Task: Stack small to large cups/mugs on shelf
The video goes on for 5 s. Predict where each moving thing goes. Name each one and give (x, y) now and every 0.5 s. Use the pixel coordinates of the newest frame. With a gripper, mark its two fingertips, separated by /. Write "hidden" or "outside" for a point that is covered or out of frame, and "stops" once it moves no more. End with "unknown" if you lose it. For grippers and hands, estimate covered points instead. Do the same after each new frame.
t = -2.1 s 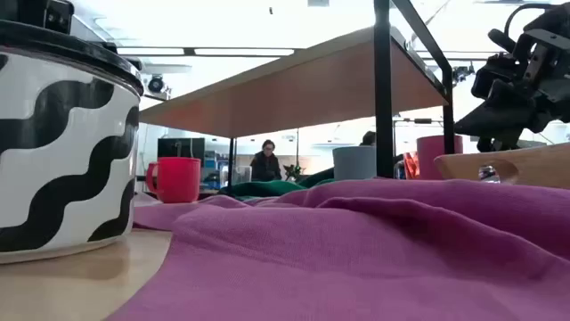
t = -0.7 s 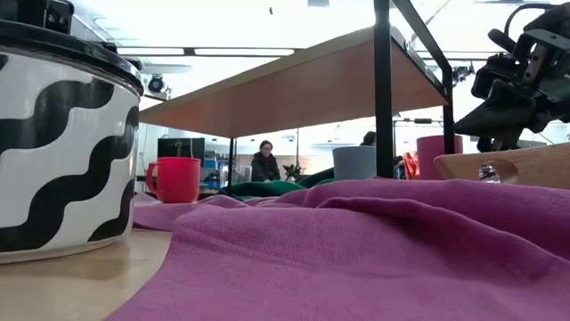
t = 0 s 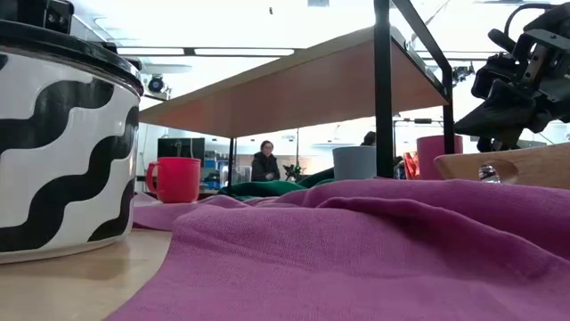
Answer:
right black gripper: (452, 128)/(454, 131) (450, 127)/(452, 131) (439, 126)/(441, 130) (427, 105)/(428, 110) (428, 68)/(429, 73) (433, 7)/(434, 11) (428, 22)/(430, 25) (417, 54)/(420, 56) (415, 75)/(420, 77) (418, 90)/(425, 92) (420, 105)/(428, 105)

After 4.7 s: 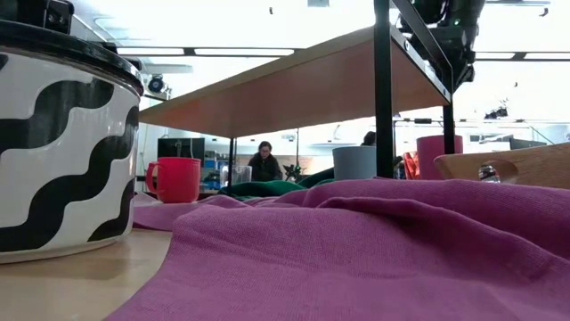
pink cup: (440, 165) (440, 165) (440, 165) (440, 165) (440, 165) (440, 165) (442, 165) (435, 152) (423, 85) (411, 18) (391, 11)
right black gripper: (419, 96)/(427, 98) (421, 110)/(428, 109) (424, 124)/(428, 120) (429, 136)/(432, 131) (435, 147)/(442, 143) (436, 157)/(444, 153) (437, 157)/(442, 155) (428, 139)/(433, 137) outside outside outside

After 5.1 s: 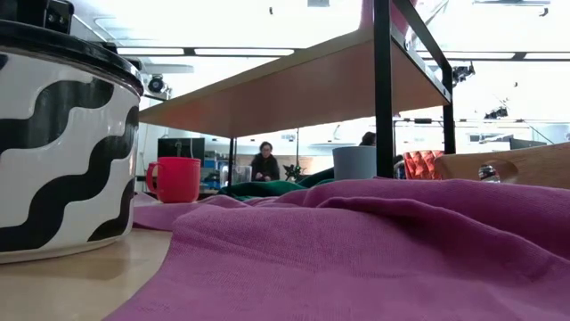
pink cup: (387, 11) (326, 21) (326, 21) (339, 20) (375, 16) (393, 14) (395, 14) stops

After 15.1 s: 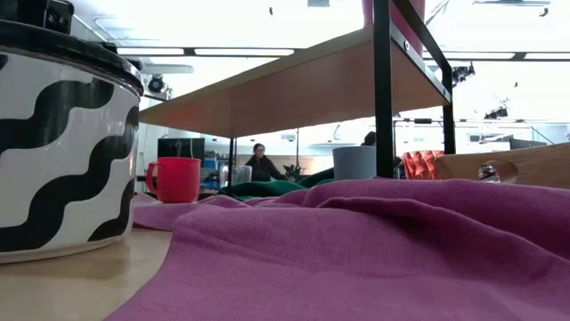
cream cup: hidden hidden (328, 1) (345, 6) (361, 9) (365, 10) stops

